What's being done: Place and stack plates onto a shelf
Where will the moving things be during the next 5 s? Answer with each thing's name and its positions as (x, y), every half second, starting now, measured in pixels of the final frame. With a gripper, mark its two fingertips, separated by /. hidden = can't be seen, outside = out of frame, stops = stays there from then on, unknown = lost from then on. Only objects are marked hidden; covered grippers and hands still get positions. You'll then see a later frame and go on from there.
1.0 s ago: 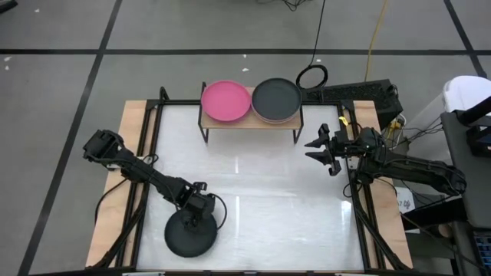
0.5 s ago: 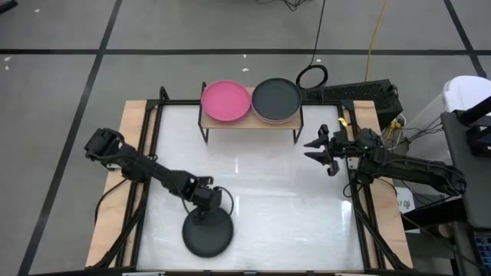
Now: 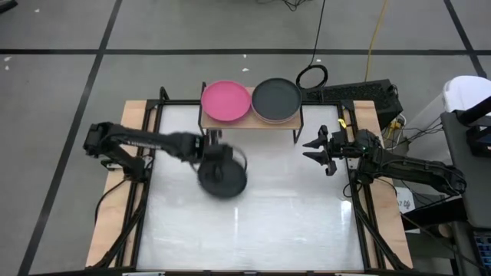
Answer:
dark gray plate: (222, 176) (235, 115) (231, 108) (227, 100) stops
robot's left gripper: (224, 156)/(224, 157) (225, 93)/(225, 93) (205, 68)/(206, 69) (212, 75)/(212, 76) (203, 78)/(208, 82) (196, 66)/(200, 71) (181, 89)/(184, 96) (194, 112)/(196, 117) (194, 123)/(195, 129) (192, 136)/(192, 142) (195, 142)/(195, 148)
robot's right gripper: (303, 152)/(302, 146) (301, 152)/(301, 145) (303, 150)/(303, 143) (303, 150)/(303, 143) (303, 151)/(302, 144) (308, 156)/(306, 149) (307, 137)/(309, 131) (310, 133)/(313, 128) (313, 137)/(315, 132) (311, 141)/(313, 136) (309, 144)/(310, 139)

